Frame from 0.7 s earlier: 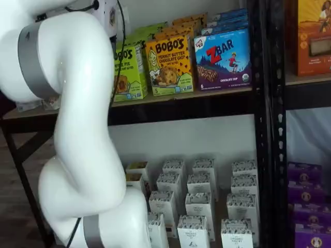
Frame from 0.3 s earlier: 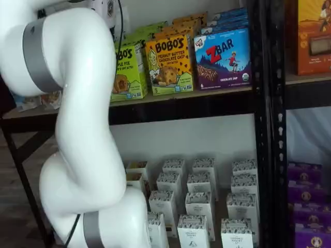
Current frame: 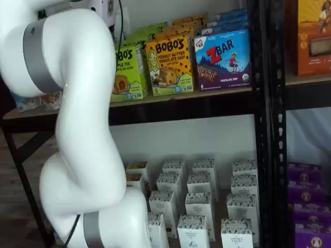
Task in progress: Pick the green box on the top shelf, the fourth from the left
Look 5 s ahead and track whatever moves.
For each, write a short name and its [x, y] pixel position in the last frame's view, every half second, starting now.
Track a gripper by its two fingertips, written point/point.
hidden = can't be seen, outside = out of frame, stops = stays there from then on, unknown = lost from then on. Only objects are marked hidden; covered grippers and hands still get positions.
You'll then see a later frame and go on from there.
white gripper with black fingers: [101, 48]/[111, 38] [103, 49]/[112, 38] [105, 49]/[114, 38] [110, 50]/[118, 39] [115, 52]/[122, 41] [120, 55]/[127, 43] [123, 58]/[131, 45] [125, 61]/[133, 47] [126, 65]/[133, 51] stops

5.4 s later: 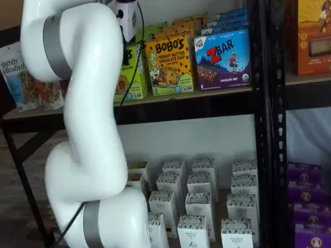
green Bobo's apple pie box: [123, 73] [123, 73] [123, 73] [123, 72] [123, 72] [122, 72] [121, 72] [121, 73] [121, 79] [121, 85] [121, 90]
white gripper with black fingers: [126, 65]/[132, 52] [126, 65]/[131, 56] [126, 65]/[129, 60] [125, 64]/[128, 60] [124, 63]/[127, 59] [121, 61]/[124, 58] [118, 60]/[122, 56] [116, 60]/[119, 56] [115, 66]/[118, 62] [116, 72]/[119, 68] [116, 77]/[120, 73]

